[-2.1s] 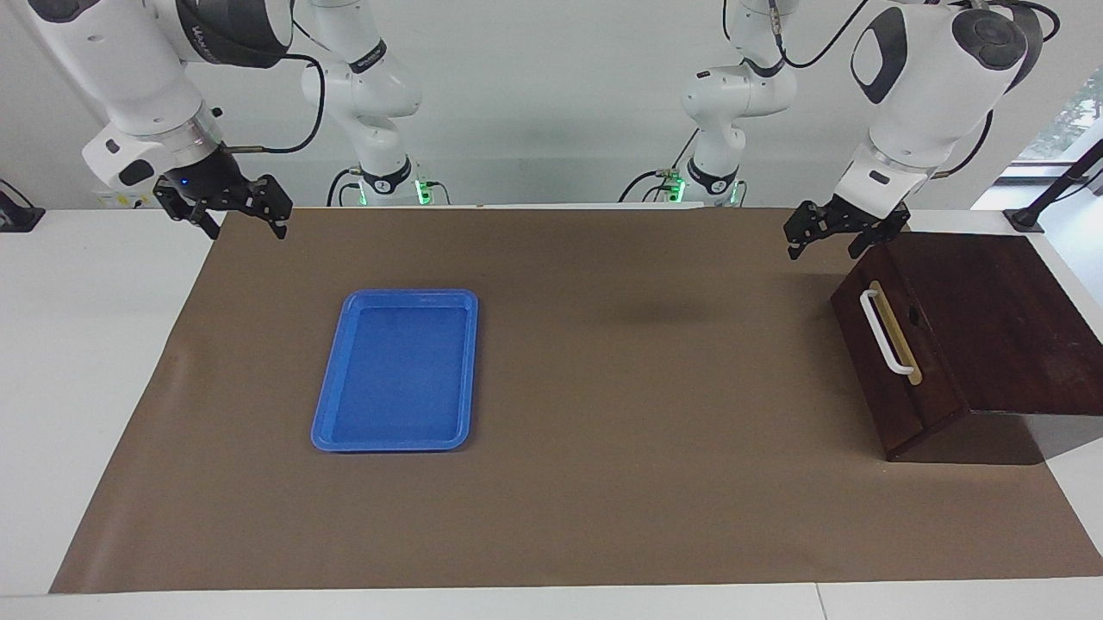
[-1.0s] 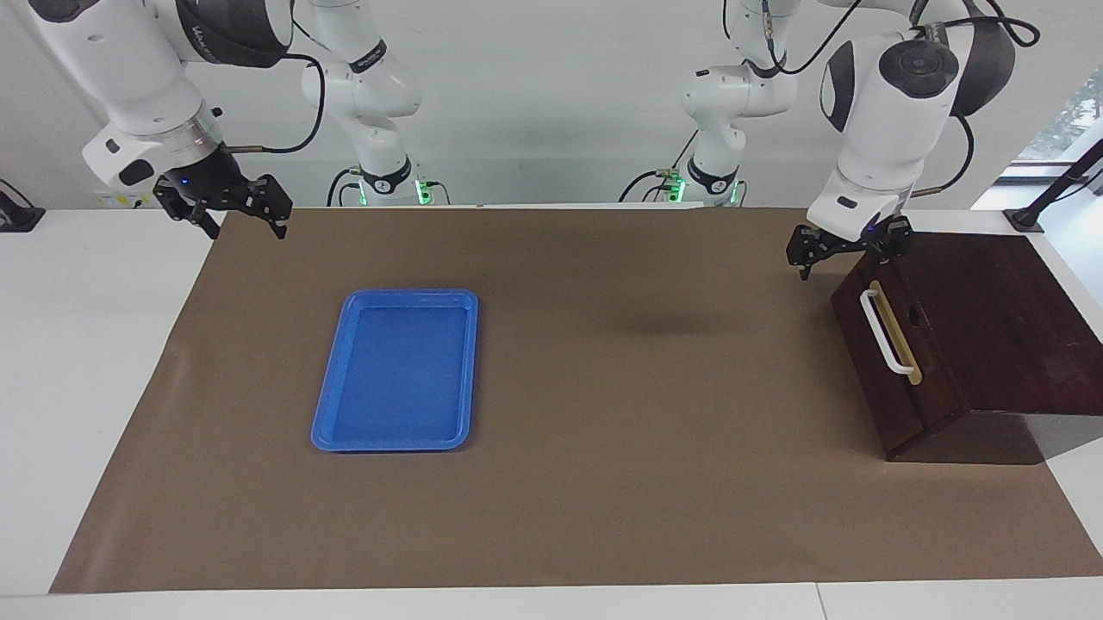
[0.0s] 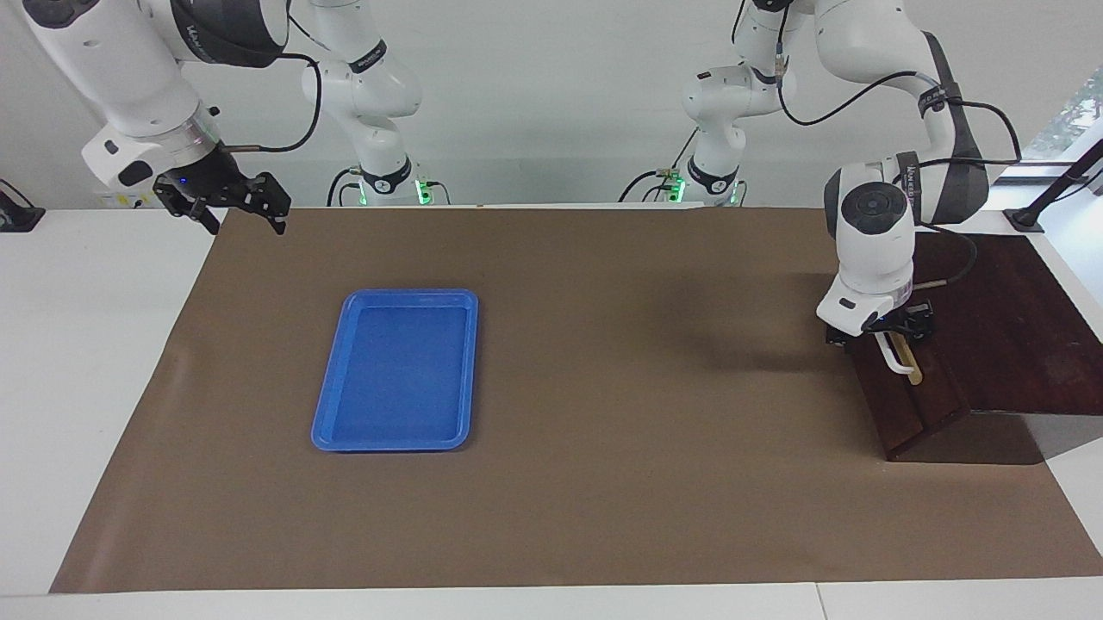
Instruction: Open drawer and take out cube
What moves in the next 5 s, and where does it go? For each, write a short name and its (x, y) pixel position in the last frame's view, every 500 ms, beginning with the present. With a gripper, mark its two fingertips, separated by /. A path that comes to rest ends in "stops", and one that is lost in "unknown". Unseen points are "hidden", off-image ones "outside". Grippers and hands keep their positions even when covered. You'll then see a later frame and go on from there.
wooden drawer with white handle: (957, 339) (957, 339) (928, 339) (902, 338) (875, 338) stops
yellow cube: hidden hidden (908, 331) (886, 329) (858, 327) stops
robot's left gripper: (851, 351)/(910, 344) (836, 352)/(893, 348) (793, 352)/(849, 352) (773, 349)/(828, 351) (751, 345)/(805, 349) (745, 326)/(802, 328) (809, 319)/(853, 296) (885, 336)/(888, 293) (885, 347)/(878, 304) (880, 351)/(871, 307) (877, 352)/(867, 311)

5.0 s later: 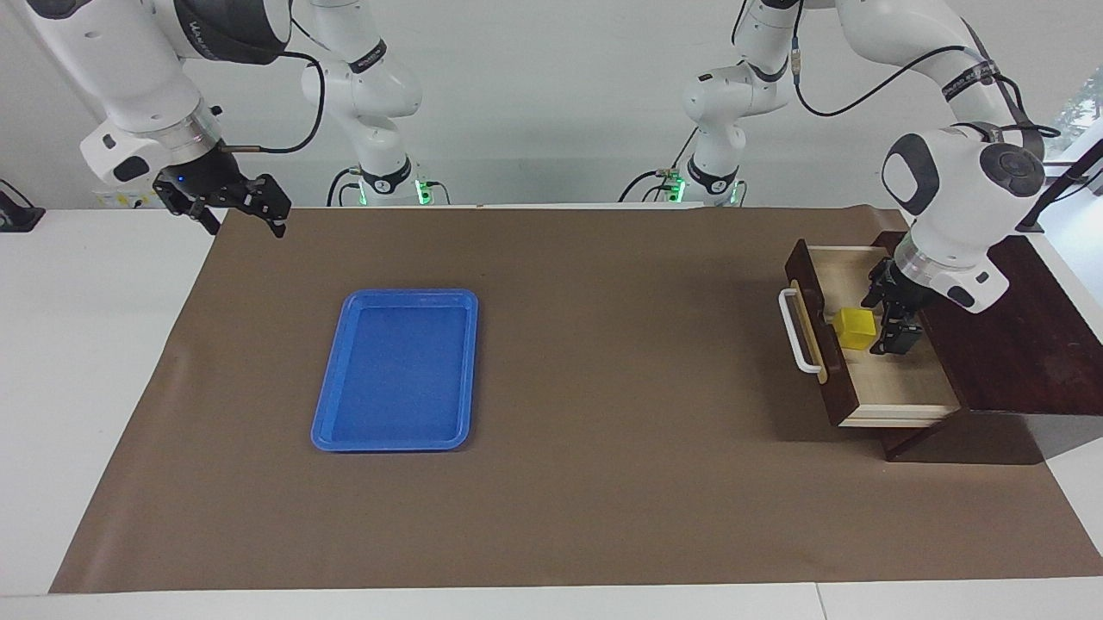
yellow cube: (855, 327) (855, 330) (866, 321) (781, 302) (694, 310) (673, 323) (668, 325) stops
robot's left gripper: (877, 352)/(868, 311) (872, 346)/(865, 320) (896, 320)/(885, 293) (768, 317)/(754, 289) (696, 330)/(683, 303) (693, 336)/(680, 310) (689, 337)/(677, 311) stops
robot's right gripper: (219, 230)/(279, 233) (269, 232)/(317, 247) (358, 246)/(384, 275) (435, 278)/(445, 317) (492, 290)/(499, 332) (558, 312)/(562, 356) (612, 313)/(616, 356) (633, 304)/(640, 347) (641, 307)/(649, 350) (645, 306)/(654, 349) (651, 302)/(661, 344)

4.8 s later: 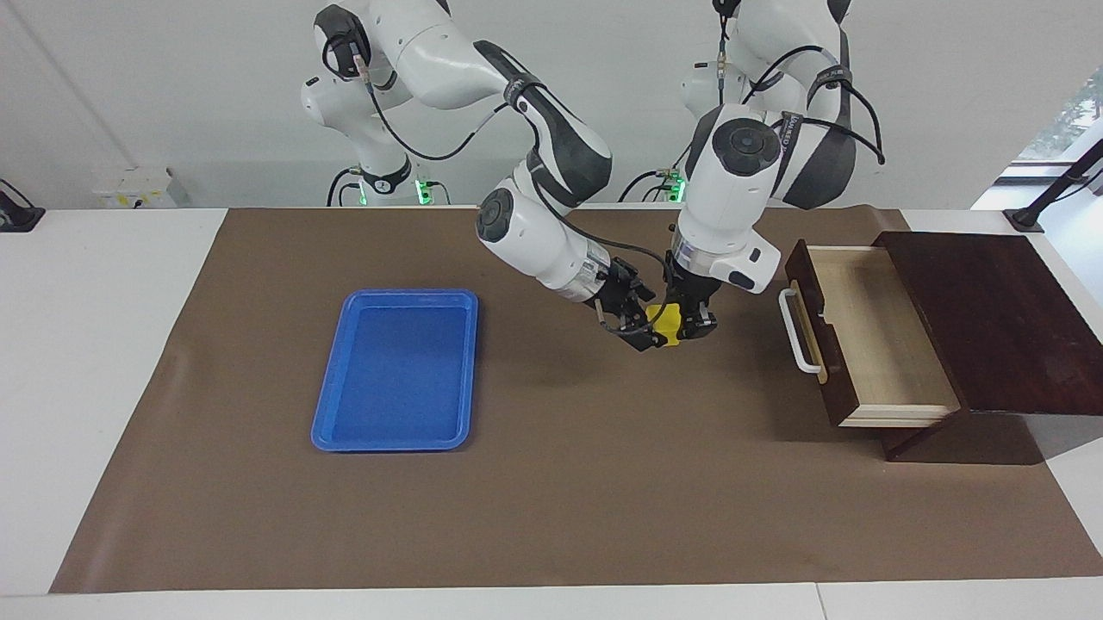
wooden drawer with white handle: (870, 338) (870, 338) (870, 338) (870, 338) (870, 338) (870, 338) (870, 338) (870, 338) (903, 338) (937, 339) (952, 339)
yellow cube: (662, 324) (660, 324) (657, 322) (655, 324) (652, 329) (612, 345) (537, 356) (447, 349) (395, 328) (385, 319) (387, 320)
robot's left gripper: (683, 337)/(672, 311) (681, 338)/(670, 311) (678, 336)/(667, 309) (675, 337)/(665, 311) (694, 345)/(675, 301) (742, 353)/(726, 307) (799, 361)/(784, 316) (820, 352)/(808, 309) (846, 351)/(835, 308) (891, 347)/(878, 303) (905, 345)/(893, 301)
robot's right gripper: (652, 301)/(662, 343) (651, 303)/(661, 344) (653, 316)/(658, 342) (650, 318)/(656, 343) (644, 324)/(648, 350) (617, 337)/(619, 365) (494, 348)/(491, 378) (415, 335)/(410, 362) (390, 317)/(388, 340) stops

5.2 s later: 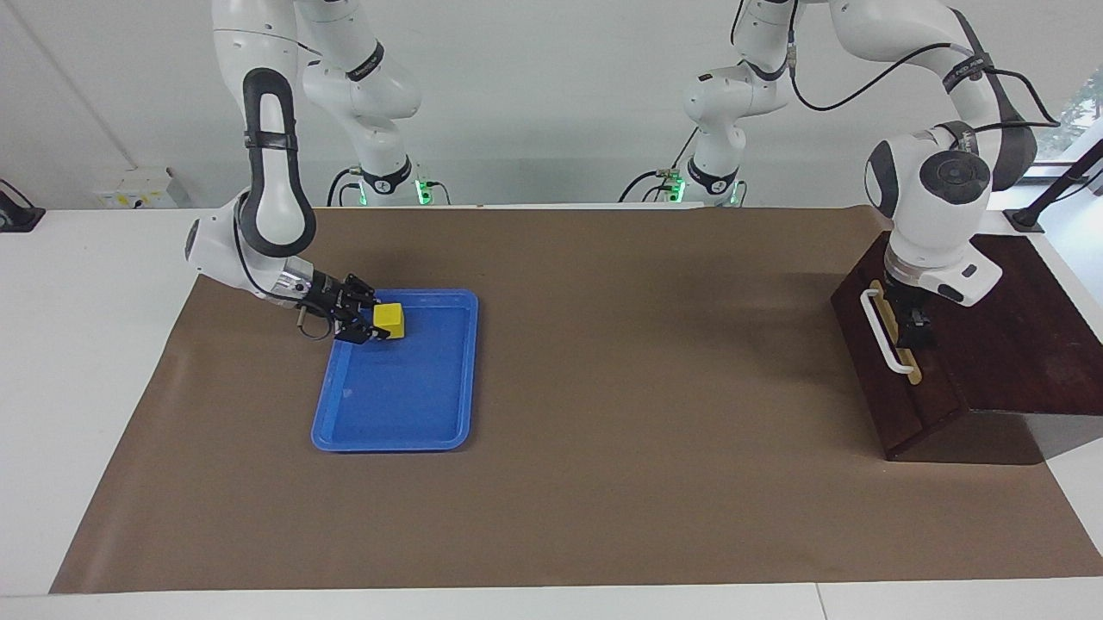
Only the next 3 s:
robot's left gripper: (904, 345)/(893, 301) (866, 340)/(860, 296) (838, 296)/(854, 260) (826, 262)/(873, 245) (809, 254)/(861, 244) (802, 251)/(855, 244) (797, 250)/(852, 248)
robot's right gripper: (390, 315)/(389, 336) (387, 307)/(385, 341) (376, 299)/(372, 337) (311, 270)/(332, 299) (223, 239)/(286, 243) (225, 227)/(288, 224) (212, 239)/(275, 237)

